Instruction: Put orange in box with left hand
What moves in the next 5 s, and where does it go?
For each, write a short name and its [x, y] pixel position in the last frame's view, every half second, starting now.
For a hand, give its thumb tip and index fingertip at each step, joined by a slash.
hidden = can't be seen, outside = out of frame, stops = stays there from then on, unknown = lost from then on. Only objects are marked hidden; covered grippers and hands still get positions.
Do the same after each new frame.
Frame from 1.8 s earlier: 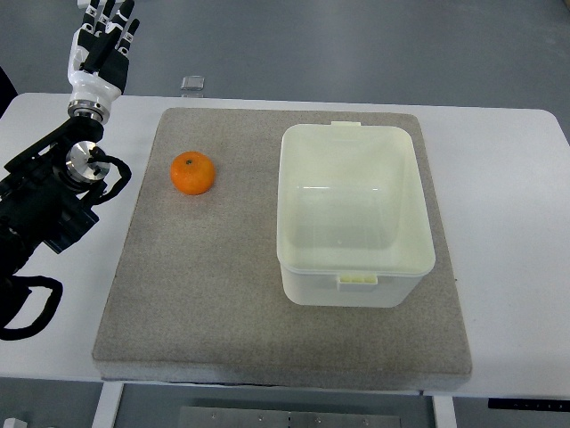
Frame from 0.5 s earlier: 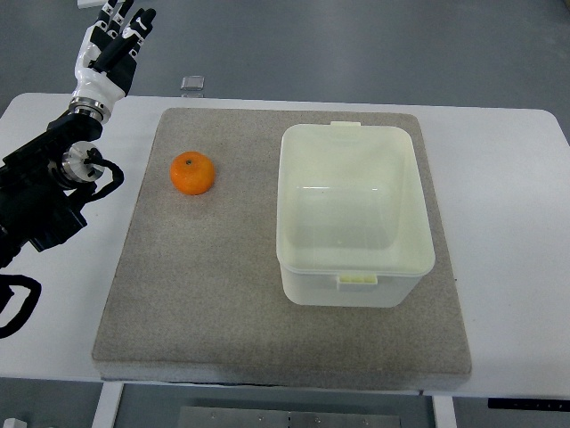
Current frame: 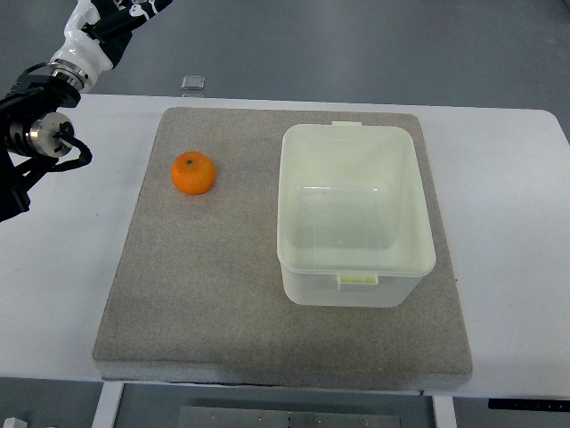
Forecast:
black and white robot hand: [169, 0]/[125, 0] [201, 68]/[185, 1] [174, 129]/[197, 68] [148, 190]/[208, 135] [158, 187]/[215, 136] [171, 188]/[224, 142] [175, 201]/[229, 158] [164, 200]/[219, 161] [167, 198]/[217, 162] [173, 196]/[217, 164] [179, 193]/[217, 166]

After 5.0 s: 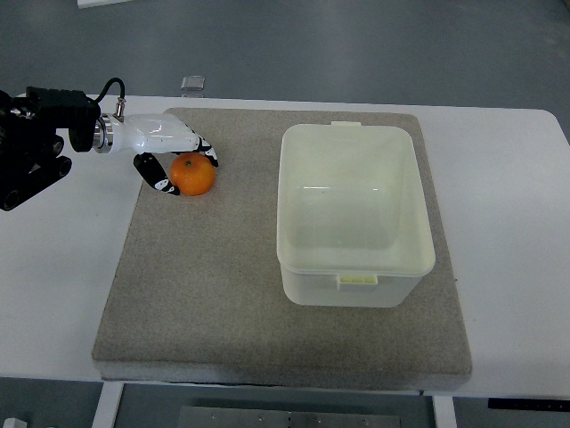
orange: [192, 174] [195, 142] [211, 112] [263, 104] [316, 125] [330, 144] [332, 155] [350, 195] [331, 208] [335, 242] [335, 245]
black and white robot hand: [179, 193]/[217, 166] [181, 165]/[222, 132] [197, 138]/[242, 101] [245, 132]/[297, 94] [293, 152]/[352, 117] [307, 171]/[368, 136] [309, 181]/[372, 145] [305, 185]/[377, 143] [285, 165]/[353, 120] [207, 120]/[257, 68] [186, 107]/[220, 46]

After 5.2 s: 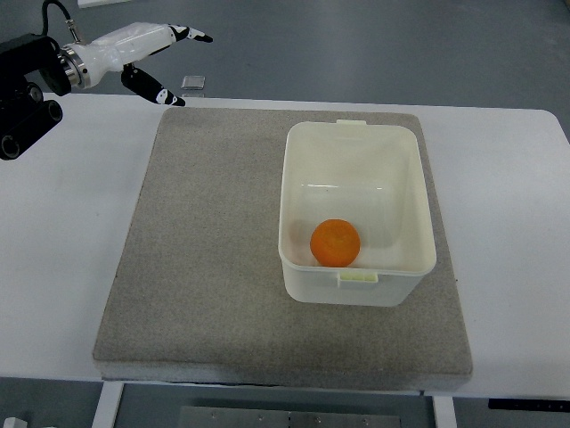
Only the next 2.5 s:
black and white robot hand: [184, 104]/[212, 40] [195, 82]/[196, 1] [185, 52]/[147, 0] [154, 20]/[111, 0] [131, 51]/[128, 13] [126, 42]/[123, 5]

